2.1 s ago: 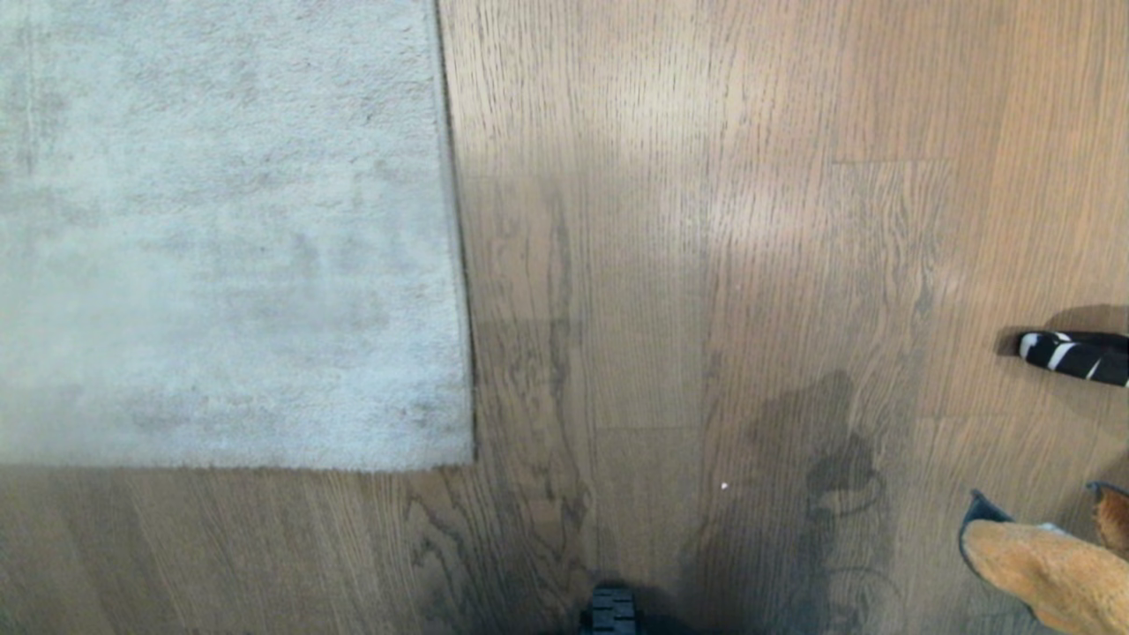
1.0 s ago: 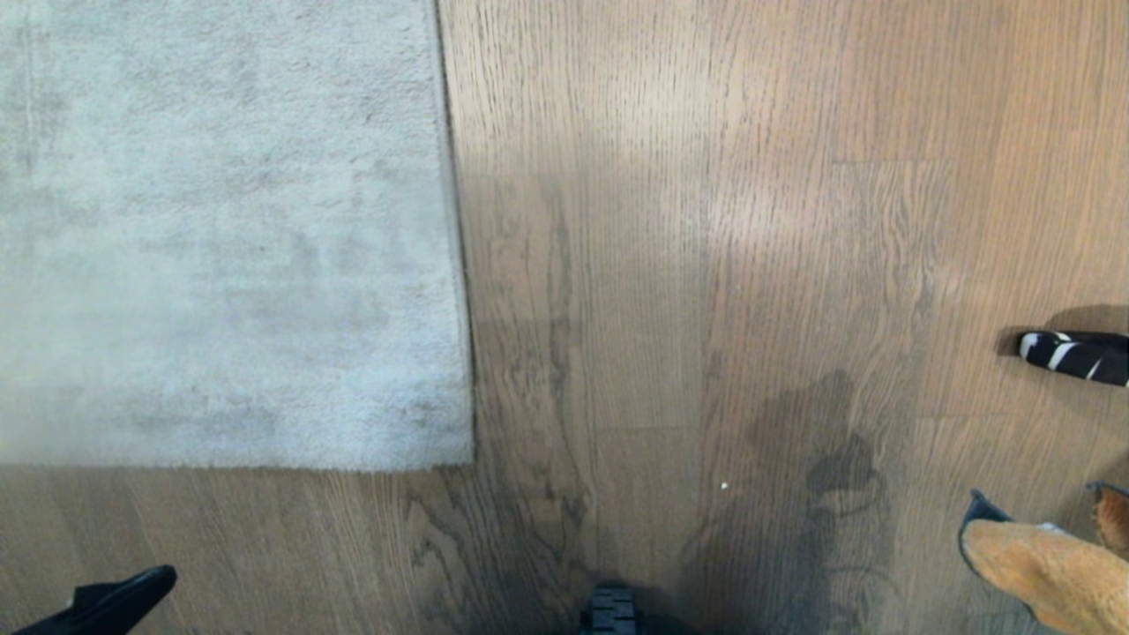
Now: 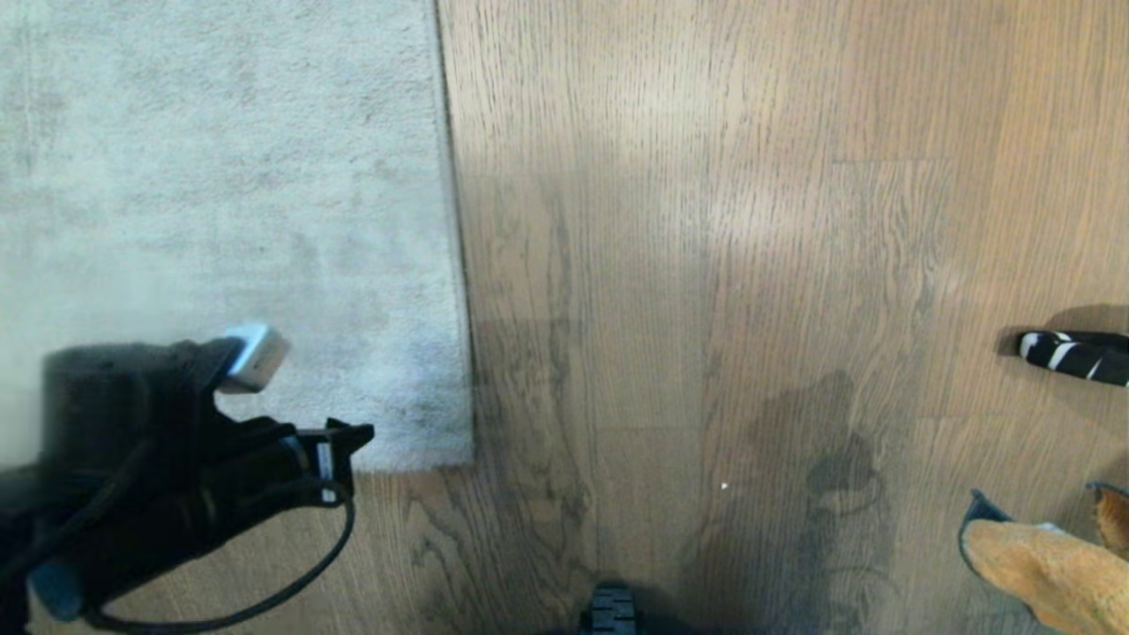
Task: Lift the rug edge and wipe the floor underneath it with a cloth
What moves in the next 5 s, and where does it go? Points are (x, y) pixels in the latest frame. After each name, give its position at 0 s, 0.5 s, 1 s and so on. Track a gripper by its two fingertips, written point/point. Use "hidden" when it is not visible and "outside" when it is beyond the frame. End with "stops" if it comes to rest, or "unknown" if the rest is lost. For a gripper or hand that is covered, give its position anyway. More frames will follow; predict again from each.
left gripper: (374, 430)/(330, 423) (400, 418)/(349, 409) (426, 406)/(367, 394) (451, 396)/(385, 382) (464, 416)/(399, 399) (467, 421)/(407, 400) (471, 427)/(413, 404) (478, 424)/(423, 396) (481, 420)/(429, 390) (490, 415)/(439, 384) (492, 412)/(449, 384)

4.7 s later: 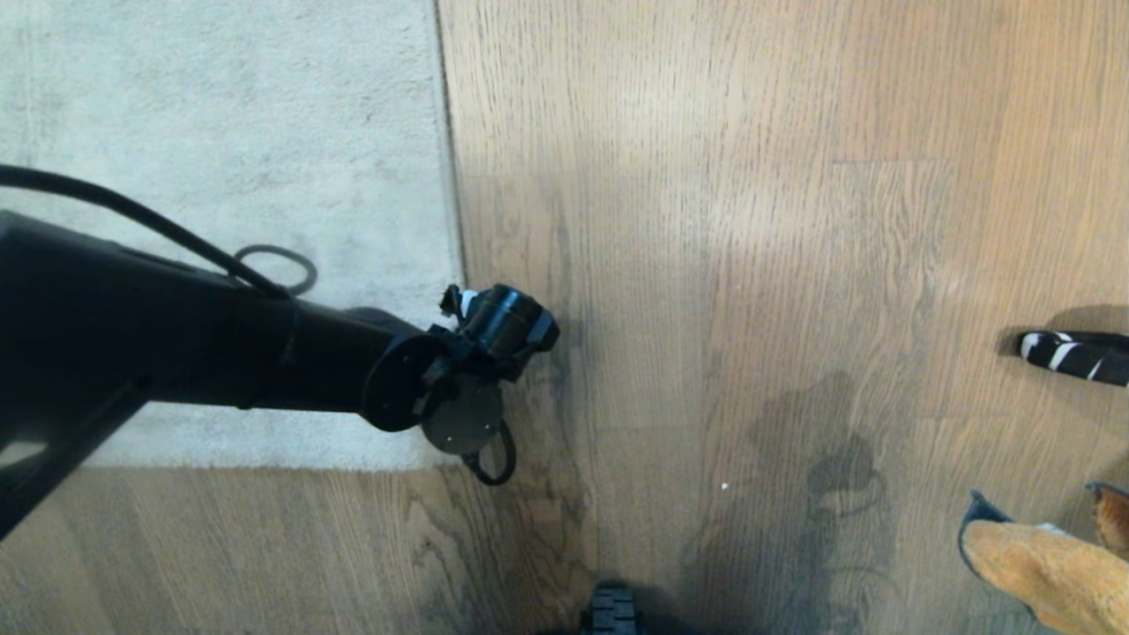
left gripper: (496, 413)/(446, 381) (484, 410)/(451, 388) (467, 402)/(451, 391) (452, 392)/(443, 386) (440, 381)/(431, 376) (433, 367)/(423, 360) (436, 350)/(415, 338) (453, 355)/(409, 330) (466, 379)/(415, 346) (475, 408)/(427, 371) (479, 423)/(433, 383)

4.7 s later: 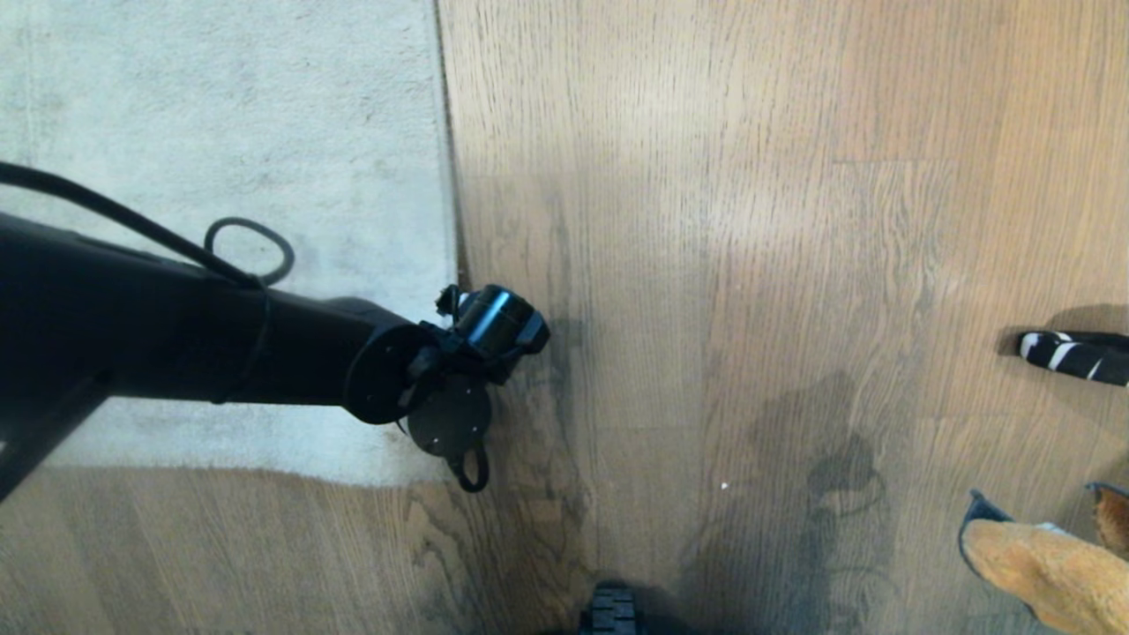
light grey rug: (226, 238) (226, 238) (224, 238) (221, 238) (220, 238) (219, 238) (217, 237) (213, 234) (207, 227) (200, 221) (191, 217)
left gripper: (478, 418)/(430, 379) (479, 426)/(434, 385) (478, 434)/(438, 395) (455, 444)/(429, 418) (441, 444)/(430, 434) (436, 447)/(429, 439) (425, 443)/(418, 434) (390, 442)/(382, 433) (327, 444)/(317, 435) (249, 447)/(239, 439) (190, 455)/(179, 446)

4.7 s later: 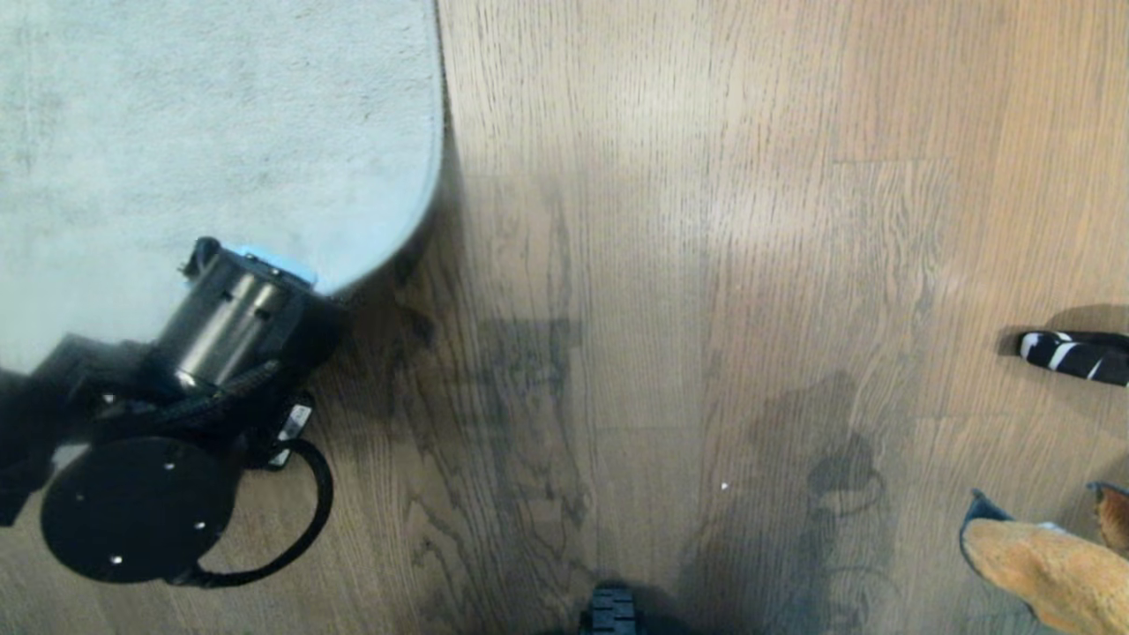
light grey rug: (196, 219) (188, 215) (179, 211) (172, 208) (165, 210) (156, 214) (146, 219) (146, 220) (145, 221) (145, 224) (150, 229)
left gripper: (212, 450)/(201, 441) (171, 459)/(160, 450) (131, 469)/(119, 460) (92, 478)/(80, 469) (58, 487)/(45, 479) (39, 498)/(27, 489) (23, 508)/(11, 499) (24, 510)/(12, 501) (24, 514)/(12, 505) stops

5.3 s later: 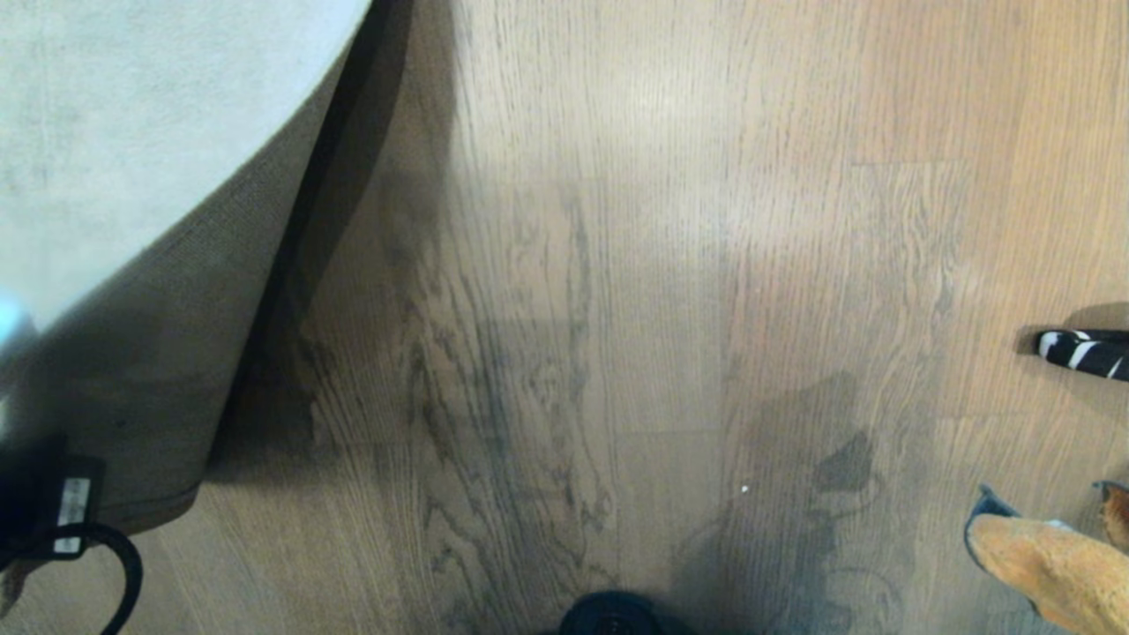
light grey rug: (153, 231) (164, 240) (174, 250) (167, 252) (151, 255) (153, 254) (161, 252) (170, 248) (174, 247) stops
orange cloth: (1065, 564) (1065, 564) (1064, 564) (1064, 564) (1064, 564) (1064, 564) (1064, 564) (1062, 562) (1052, 553) (1017, 536) (962, 503)

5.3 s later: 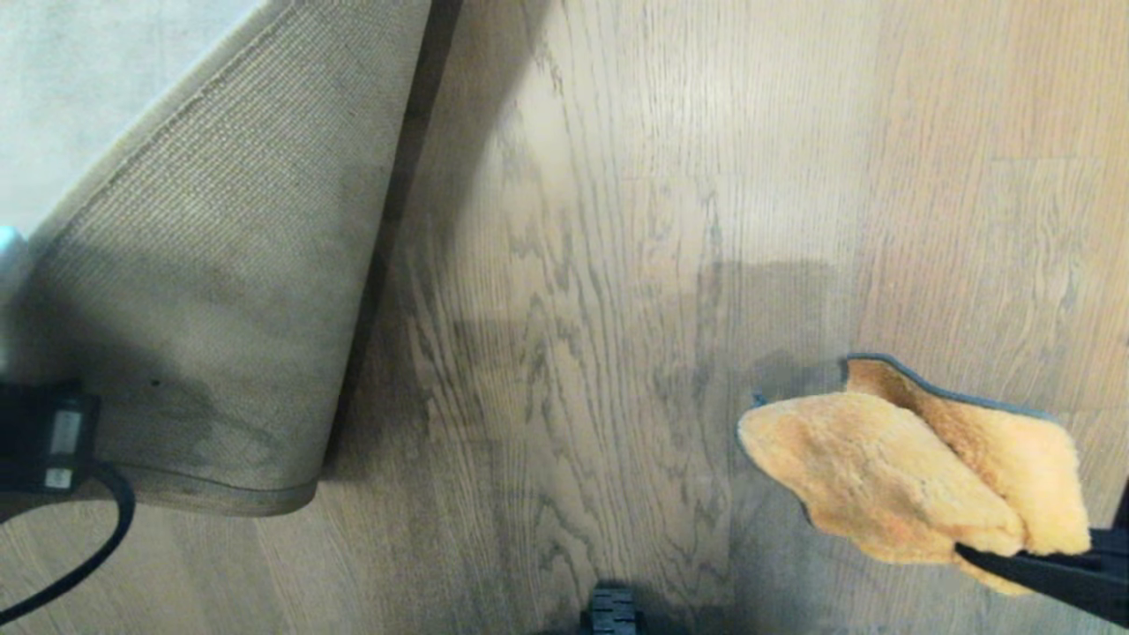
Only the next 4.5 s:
orange cloth: (923, 476) (735, 401) (597, 379) (489, 446) (447, 475) (460, 459) (481, 444) (507, 425) (560, 411) (612, 391)
left gripper: (16, 462)/(3, 453) (39, 448)/(26, 439) (56, 439)/(44, 430) (64, 440)/(52, 431) stops
right gripper: (954, 549)/(965, 543) (746, 460)/(754, 453) (592, 431)/(601, 425) (477, 504)/(484, 497) (429, 533)/(436, 526) (438, 510)/(445, 505) (475, 489)/(482, 484) (515, 465)/(522, 460) (574, 448)/(581, 443) (621, 426)/(628, 422)

